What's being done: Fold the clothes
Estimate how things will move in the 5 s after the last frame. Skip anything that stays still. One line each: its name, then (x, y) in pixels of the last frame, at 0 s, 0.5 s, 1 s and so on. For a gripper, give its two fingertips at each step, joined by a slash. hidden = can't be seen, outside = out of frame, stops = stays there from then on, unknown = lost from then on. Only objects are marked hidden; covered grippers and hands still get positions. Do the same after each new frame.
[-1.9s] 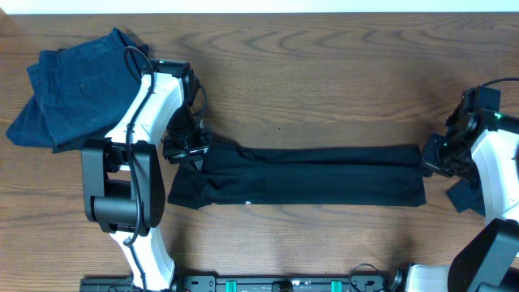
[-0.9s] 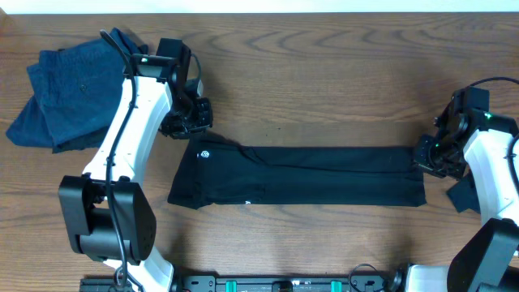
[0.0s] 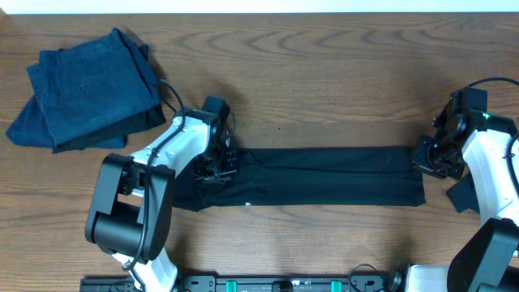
black shirt with white logo: (297, 175) (297, 175) (296, 175) (295, 175) (311, 173) (328, 171) (315, 172) (312, 173) (312, 172) (314, 171) (320, 172)
robot's left gripper: (225, 182)/(229, 181) (219, 167)/(224, 166) (212, 147)/(223, 145) (212, 147)/(223, 145) (212, 148)/(223, 145) (212, 148)/(223, 145) (212, 148)/(223, 146) (212, 148)/(223, 146) (208, 151)/(226, 148) (225, 168)/(243, 166) (246, 184)/(263, 184)
robot's right gripper: (417, 167)/(425, 170) (425, 177)/(445, 187) (406, 179)/(429, 191) (404, 178)/(408, 180) (439, 164)/(439, 164) (426, 145)/(426, 145) (366, 153)/(366, 153) (343, 161)/(362, 158) (341, 156)/(364, 153) (374, 136)/(403, 139) (376, 138)/(405, 141)

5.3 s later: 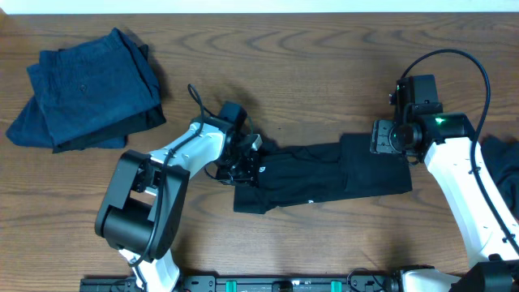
black shirt with white logo: (323, 173) (284, 167) (243, 158) (264, 165) (274, 170) (273, 169) (273, 169) (273, 166) stops
robot's left gripper: (254, 185)/(255, 185) (194, 153)/(195, 153) (206, 132)/(207, 132) (267, 144)/(268, 144) (296, 167)/(299, 168) (250, 149)/(262, 150) (247, 190)/(263, 194) (258, 196)/(279, 208) (261, 180)/(280, 193) (272, 159)/(272, 159) (291, 162)/(292, 162)

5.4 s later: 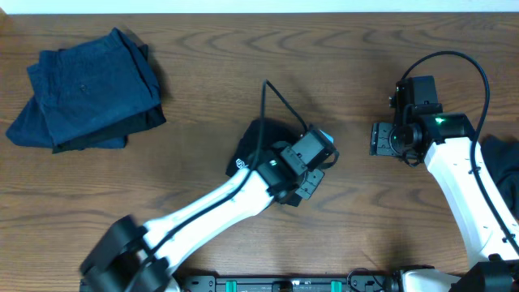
black shirt with white logo: (274, 161) (274, 160) (274, 160) (274, 160) (272, 160) (282, 161) (301, 165) (301, 165) (311, 162) (317, 161) (315, 162)
robot's left gripper: (301, 166)/(308, 170) (225, 120)/(243, 124) (234, 145)/(249, 146) (237, 152)/(251, 154) (234, 159)/(249, 161) (232, 168)/(246, 170) (234, 162)/(248, 164) (247, 145)/(261, 148) (258, 125)/(272, 129) (277, 130)/(290, 135) (278, 148)/(291, 154)
robot's right gripper: (376, 142)/(406, 146) (340, 146)/(366, 144) (285, 183)/(307, 175) (284, 191)/(305, 187) (290, 189)/(290, 189) (314, 171)/(314, 171) (341, 182)/(341, 182) (343, 180)/(343, 180) (349, 154)/(362, 154) (350, 175)/(368, 176) (346, 179)/(354, 179)

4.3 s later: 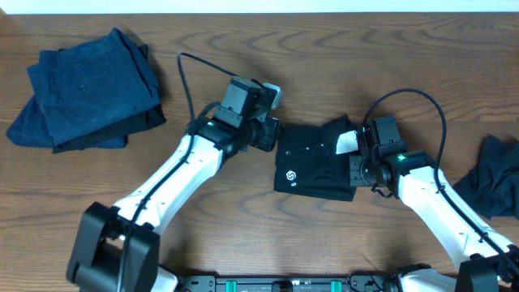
black shirt with white logo: (317, 161) (316, 162) (314, 164) (313, 165) (313, 165) (316, 165) (317, 166) (309, 172) (303, 174) (302, 174) (301, 179)
robot's left gripper: (268, 125)/(282, 129) (282, 142)/(294, 147) (274, 158)/(285, 162) (273, 159)/(284, 164) (273, 159)/(284, 164) (273, 159)/(284, 164) (274, 160)/(285, 165) (266, 180)/(273, 181) (251, 123)/(268, 126) (255, 136)/(269, 138) (254, 175)/(267, 176)
robot's right gripper: (351, 173)/(367, 173) (344, 175)/(362, 175) (357, 178)/(357, 178) (341, 175)/(360, 176) (332, 173)/(353, 172) (347, 180)/(347, 180) (371, 171)/(371, 171) (382, 186)/(388, 186) (350, 183)/(355, 183) (332, 182)/(337, 182) (332, 193)/(336, 194)

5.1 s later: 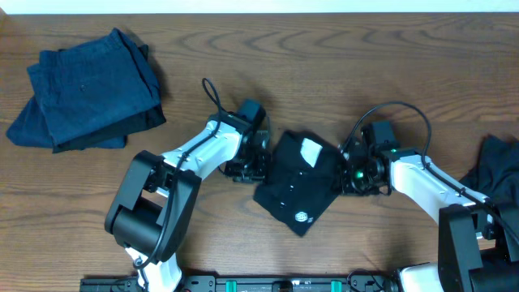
black shirt with white logo: (300, 180) (310, 177) (310, 176) (311, 177) (323, 187) (315, 187) (191, 95) (121, 66) (96, 76) (91, 80) (91, 80)
robot's left gripper: (254, 185)/(265, 186) (254, 192)/(263, 193) (255, 149)/(275, 152) (275, 148)/(292, 153) (308, 169)/(320, 176) (297, 171)/(298, 172) (178, 82)/(181, 83) (84, 59)/(87, 58) (37, 94)/(74, 78) (8, 77)/(38, 50) (151, 91)/(189, 85)
robot's right gripper: (335, 185)/(338, 185) (351, 157)/(361, 158) (351, 162)/(365, 165) (351, 165)/(365, 167) (352, 166)/(366, 168) (354, 168)/(368, 170) (374, 158)/(389, 161) (374, 163)/(390, 166) (374, 165)/(390, 168) (365, 159)/(397, 166) (360, 132)/(397, 138)

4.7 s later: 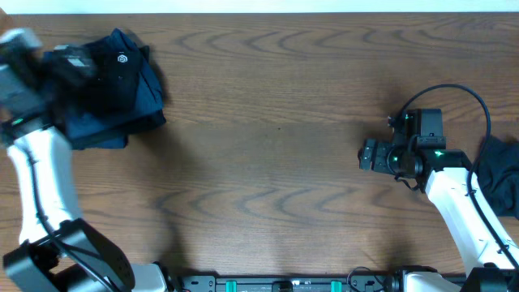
robot's left gripper: (61, 71)/(94, 50) (161, 115)/(199, 111) (137, 135)/(185, 134) (129, 161)/(180, 162) (129, 161)/(180, 162) (129, 161)/(180, 162) (129, 161)/(180, 162) (129, 161)/(180, 162) (129, 161)/(180, 162) (130, 175)/(179, 174) (141, 164)/(184, 161)
robot's right gripper: (360, 152)/(396, 159) (368, 129)/(406, 135) (402, 113)/(450, 121) (426, 166)/(479, 180) (414, 197)/(465, 211) (414, 184)/(465, 194) (386, 158)/(435, 154) (379, 163)/(425, 160) stops

